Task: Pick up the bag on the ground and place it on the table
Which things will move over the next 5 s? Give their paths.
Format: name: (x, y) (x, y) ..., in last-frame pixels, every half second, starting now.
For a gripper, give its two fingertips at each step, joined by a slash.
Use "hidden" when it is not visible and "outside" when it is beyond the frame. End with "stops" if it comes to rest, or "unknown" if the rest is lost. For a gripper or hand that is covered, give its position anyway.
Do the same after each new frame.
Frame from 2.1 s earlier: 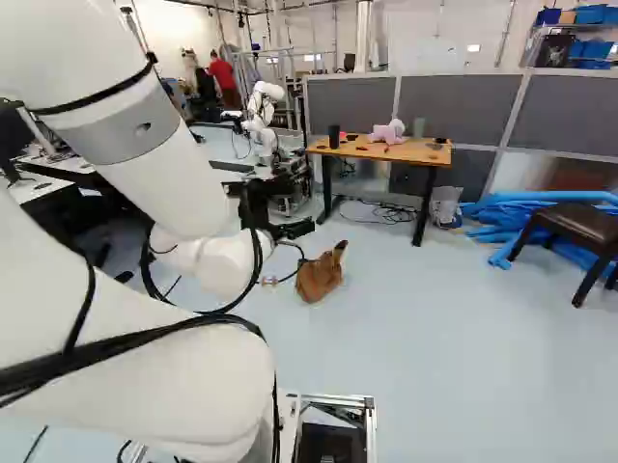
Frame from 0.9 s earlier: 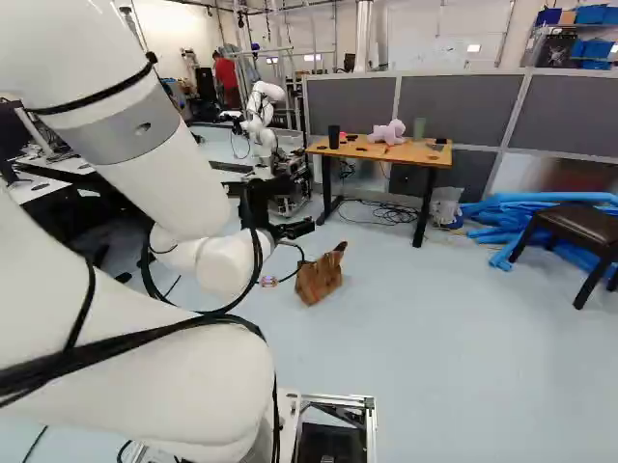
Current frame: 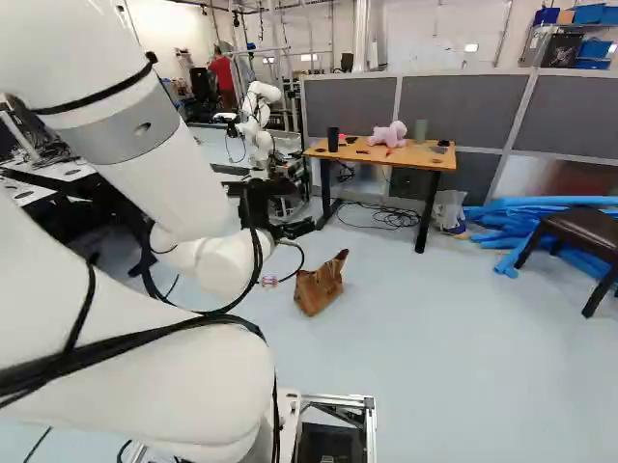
brown paper bag: (319, 287) (315, 294) (298, 304) (284, 318) (288, 332) (292, 344) stops
black robot gripper: (312, 224)/(265, 221) (312, 224)/(265, 221) (312, 224)/(265, 221) (312, 224)/(265, 221) (312, 224)/(265, 221) (312, 224)/(264, 221) (311, 223)/(264, 220) (310, 227)/(263, 223) (311, 235)/(264, 230) (312, 244)/(265, 237) (313, 254)/(267, 245)

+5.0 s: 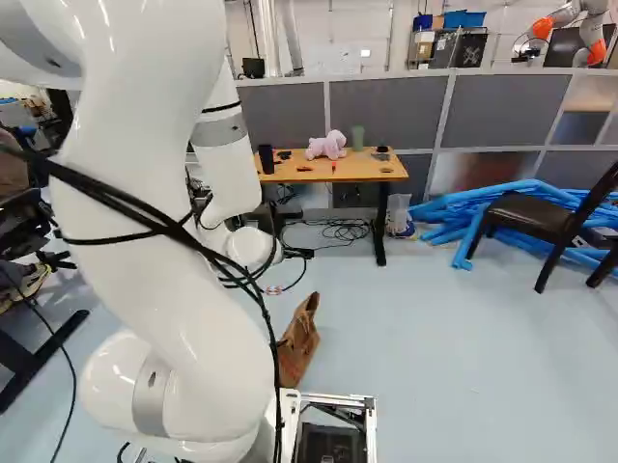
black robot gripper: (313, 254)/(267, 245) (314, 262)/(268, 253) (315, 269)/(270, 259) (316, 275)/(272, 265) (317, 281)/(274, 271) (317, 288)/(275, 277) (317, 294)/(276, 283) (317, 301)/(277, 290) (316, 310)/(278, 299) (316, 319)/(278, 308) (316, 327)/(279, 316)

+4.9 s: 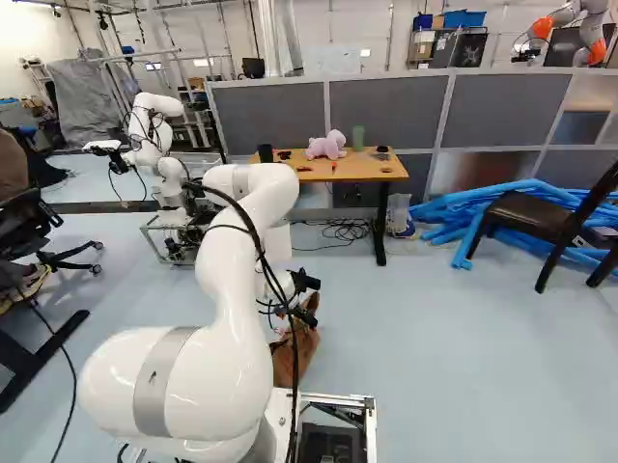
black robot gripper: (316, 325)/(279, 314) (316, 333)/(281, 323) (308, 335)/(289, 330) (303, 336)/(295, 333) (301, 333)/(296, 331) (300, 330)/(296, 329) (299, 324)/(296, 323) (298, 320)/(295, 319) (298, 316)/(295, 315) (298, 313)/(294, 312) (297, 311)/(294, 310)

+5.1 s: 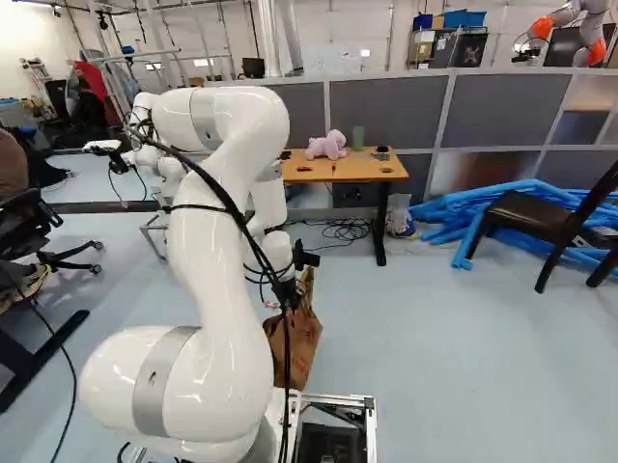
brown paper bag: (294, 335) (294, 331) (295, 327) (297, 322) (299, 317) (303, 311) (306, 305) (305, 305) (303, 304) (301, 302) (301, 290)
black robot gripper: (297, 311)/(294, 310) (298, 307)/(294, 306) (300, 301)/(296, 300) (302, 294)/(298, 293) (305, 287)/(301, 286) (308, 279)/(304, 278) (311, 272)/(307, 271) (309, 267)/(305, 266) (309, 264)/(304, 263) (308, 261)/(303, 260) (308, 252)/(303, 251)

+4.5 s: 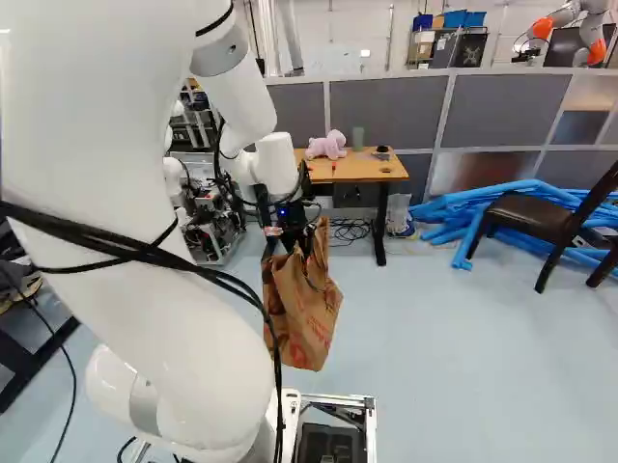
brown paper bag: (301, 302) (301, 290) (301, 278) (302, 266) (302, 253) (302, 238) (301, 223) (300, 208) (299, 192) (299, 177) (299, 176)
black robot gripper: (308, 261)/(303, 260) (308, 252)/(303, 251) (308, 242)/(303, 241) (310, 232)/(305, 231) (313, 219)/(308, 218) (314, 204)/(309, 203) (314, 190)/(309, 189) (314, 176)/(309, 176) (314, 159)/(309, 158) (313, 146)/(308, 145) (313, 145)/(308, 144)

